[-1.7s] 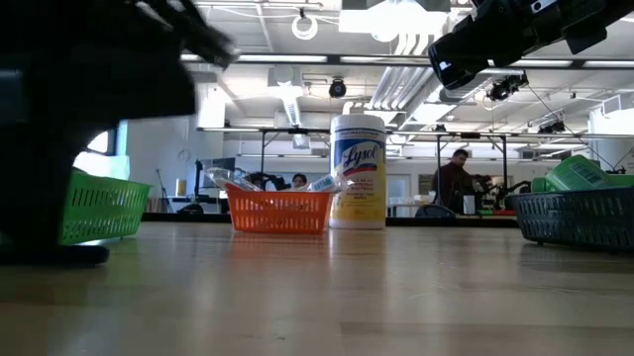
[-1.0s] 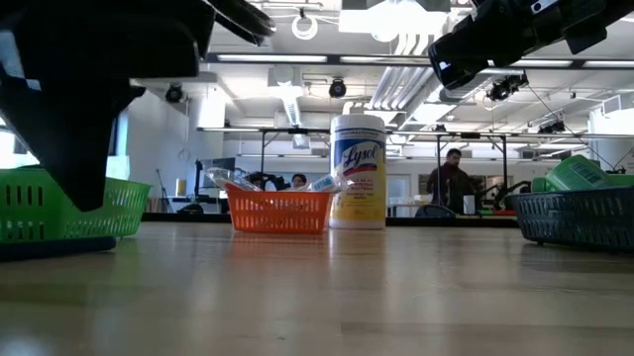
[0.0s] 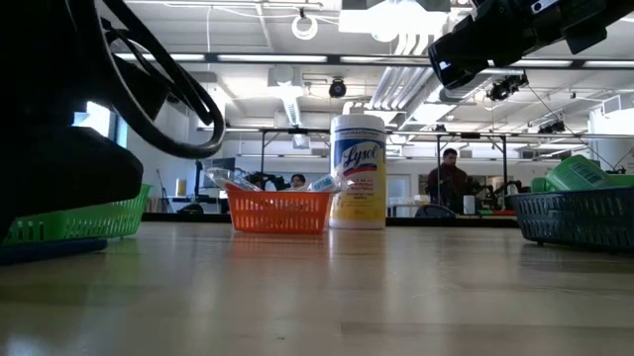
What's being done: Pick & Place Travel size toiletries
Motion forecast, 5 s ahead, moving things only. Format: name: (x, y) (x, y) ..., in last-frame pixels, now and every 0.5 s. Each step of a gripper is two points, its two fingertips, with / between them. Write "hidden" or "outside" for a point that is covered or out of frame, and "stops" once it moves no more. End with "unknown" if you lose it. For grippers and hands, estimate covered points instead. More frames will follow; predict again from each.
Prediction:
dark blue razor in clear wrapper: (45, 250) (68, 250) (91, 249) (115, 248) stops
robot's left gripper: outside (39, 254)/(39, 254) (126, 248)/(126, 248) (107, 191)/(107, 191) (197, 170)/(197, 170) (219, 187)/(219, 187) (222, 191)/(242, 206) (190, 199)/(210, 222) (144, 172)/(139, 198) (177, 149)/(183, 156) (292, 147)/(314, 123)

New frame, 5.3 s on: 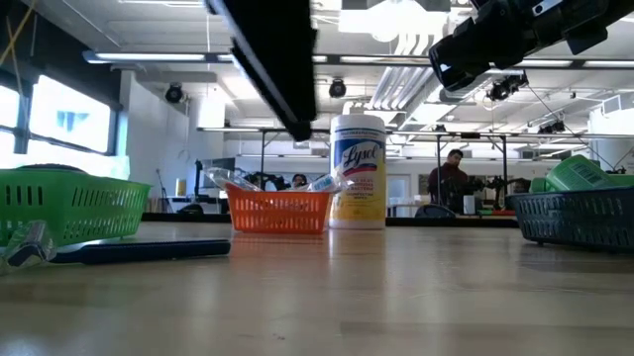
robot's left gripper: (299, 139)/(300, 121) (267, 75)/(251, 62) (307, 139)/(302, 134) (312, 128)/(299, 100) (217, 118)/(191, 90) (151, 147)/(131, 120) (179, 125)/(169, 83) (182, 122)/(172, 79) (202, 108)/(197, 60) (219, 95)/(219, 42) (218, 95)/(230, 39)

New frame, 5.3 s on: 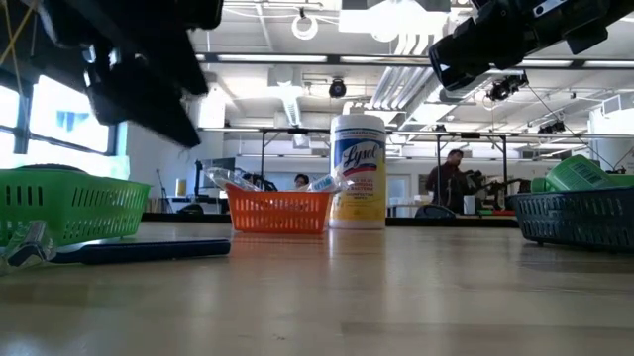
dark blue razor in clear wrapper: (115, 248) (115, 248) (115, 248) (115, 248) (116, 249) (116, 249) (116, 250) (111, 214) (102, 133) hidden hidden
robot's left gripper: (203, 136)/(211, 86) (178, 182)/(185, 171) (165, 233)/(168, 241) (159, 241)/(161, 252) (152, 253)/(154, 264) (153, 260)/(153, 264) (150, 262)/(151, 263) (142, 232)/(142, 233) (97, 101)/(98, 100) outside outside

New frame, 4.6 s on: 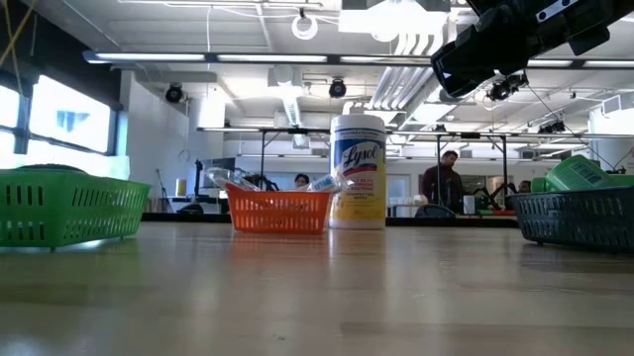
robot's left gripper: outside outside outside outside (96, 19)/(96, 19) (229, 108)/(229, 108) (286, 144)/(286, 144) (267, 214)/(267, 214) (293, 194)/(293, 194) (300, 197)/(300, 197) (297, 200)/(297, 200)
robot's right gripper: (440, 68)/(440, 68) (440, 68)/(440, 68) (440, 68)/(440, 68) (440, 68)/(440, 68) (440, 70)/(440, 70) (414, 55)/(413, 55) (410, 66)/(409, 66) (417, 91)/(417, 91) (417, 90)/(417, 90) (424, 103)/(424, 103) (426, 109)/(426, 109)

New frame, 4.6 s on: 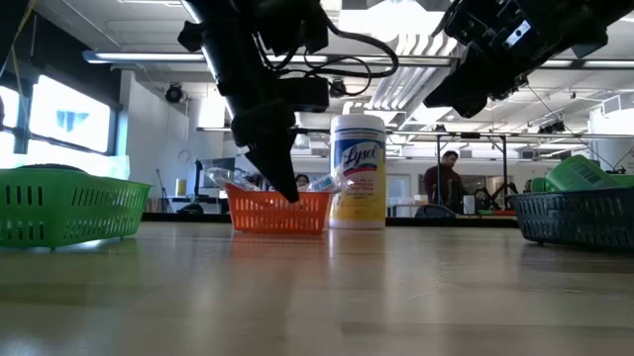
robot's left gripper: (294, 200)/(294, 200) (298, 199)/(298, 199) (292, 203)/(292, 203) (307, 196)/(307, 196) (323, 177)/(323, 177) (281, 159)/(281, 159) (239, 108)/(239, 108) (190, 80)/(190, 80) (153, 66)/(153, 66) (131, 51)/(131, 51) (137, 81)/(137, 81)

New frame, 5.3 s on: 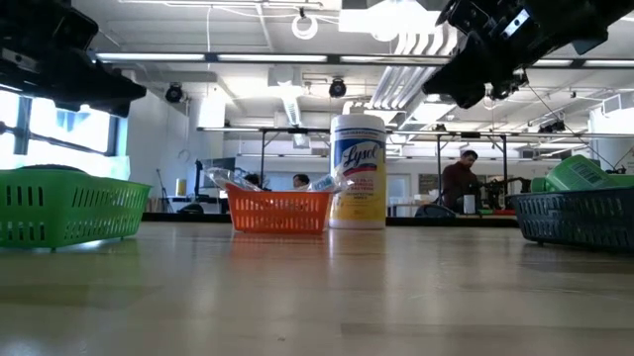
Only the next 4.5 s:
robot's right gripper: (424, 92)/(424, 92) (453, 32)/(453, 32) (477, 45)/(477, 45) (500, 38)/(500, 38) (501, 47)/(501, 47) (489, 78)/(489, 78) (487, 97)/(487, 97) stops

